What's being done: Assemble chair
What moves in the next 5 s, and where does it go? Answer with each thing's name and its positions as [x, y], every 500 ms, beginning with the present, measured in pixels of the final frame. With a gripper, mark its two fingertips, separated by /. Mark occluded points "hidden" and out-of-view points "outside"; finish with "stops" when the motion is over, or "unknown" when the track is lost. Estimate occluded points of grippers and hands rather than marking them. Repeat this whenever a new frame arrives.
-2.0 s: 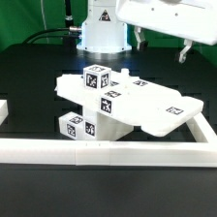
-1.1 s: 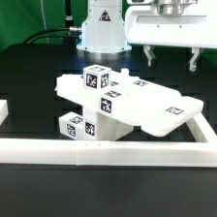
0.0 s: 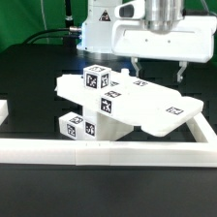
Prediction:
white cube nut: hidden hidden hidden hidden hidden [152, 56] [151, 55] [134, 59] [129, 62] [127, 64] [125, 66]
gripper: [144, 74]/[175, 77] [145, 82]/[174, 85] [150, 90]/[179, 93] [157, 92]/[171, 94] [154, 92]/[167, 93] [148, 58]/[162, 59] [144, 52]/[160, 53] [121, 57]/[138, 57] [117, 57]/[134, 57] [118, 63]/[135, 63] [116, 64]/[133, 64]

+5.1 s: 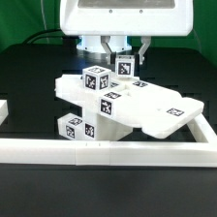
white cube nut: [125, 66] [125, 66] [125, 66] [127, 67] stops
gripper: [116, 64]/[133, 64] [116, 64]/[133, 64] [118, 63]/[134, 64] [121, 63]/[134, 65] [125, 62]/[134, 65] [117, 61]/[140, 67] [112, 62]/[146, 66] [109, 63]/[148, 64] [110, 64]/[144, 64] [119, 64]/[136, 64] [120, 63]/[136, 64]

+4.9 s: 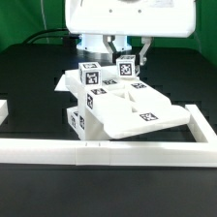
white cube nut: [128, 66] [129, 66] [131, 67] [132, 68] [133, 68] [133, 68] [133, 68] [133, 68] [133, 68] [138, 68] [141, 68]
white chair assembly: [119, 104] [119, 103] [119, 103] [118, 102] [118, 102] [118, 102] [118, 102] [118, 102] [118, 102] [113, 101] [111, 101]
gripper: [119, 63]/[136, 64] [121, 63]/[136, 65] [125, 62]/[136, 65] [123, 61]/[140, 66] [115, 62]/[149, 66] [117, 63]/[155, 65] [114, 64]/[153, 63] [123, 64]/[139, 64] [124, 64]/[141, 64] [133, 63]/[148, 65] [136, 63]/[149, 65]

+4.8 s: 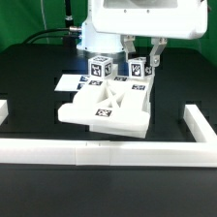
gripper: [135, 63]/[149, 65] [133, 61]/[152, 63] [124, 60]/[162, 62] [126, 61]/[166, 61] [129, 61]/[168, 60] [127, 63]/[165, 61] [126, 66]/[156, 59] [131, 65]/[149, 60] [134, 64]/[148, 62] [132, 63]/[149, 63] [133, 62]/[150, 64]

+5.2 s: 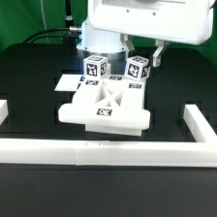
white cube nut: [138, 68] [139, 69] [139, 69] [139, 69] [139, 69] [140, 69] [140, 69] [142, 69] [146, 69] [150, 69] [156, 68]
white chair assembly: [108, 100] [108, 99] [108, 99] [108, 99] [108, 99] [108, 99] [109, 99] [112, 98] [118, 97] [124, 96] [132, 94]
gripper: [134, 62]/[150, 65] [140, 63]/[150, 66] [135, 62]/[157, 68] [126, 63]/[163, 67] [125, 63]/[165, 63] [120, 64]/[158, 63] [130, 64]/[148, 63] [132, 63]/[149, 64] [137, 62]/[150, 64] [141, 61]/[150, 65] [151, 61]/[153, 65]

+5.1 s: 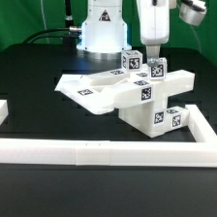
white cube nut: [157, 68] [158, 70] [158, 70] [158, 70] [158, 70] [159, 70] [163, 70] [166, 70] stops
gripper: [152, 61]/[153, 65] [153, 60]/[159, 68] [149, 59]/[171, 67] [150, 58]/[184, 64] [144, 62]/[175, 64] [151, 62]/[167, 64] [160, 62]/[170, 65] [164, 61]/[169, 65] [168, 62]/[166, 66] [165, 61]/[170, 67] [163, 61]/[183, 67]

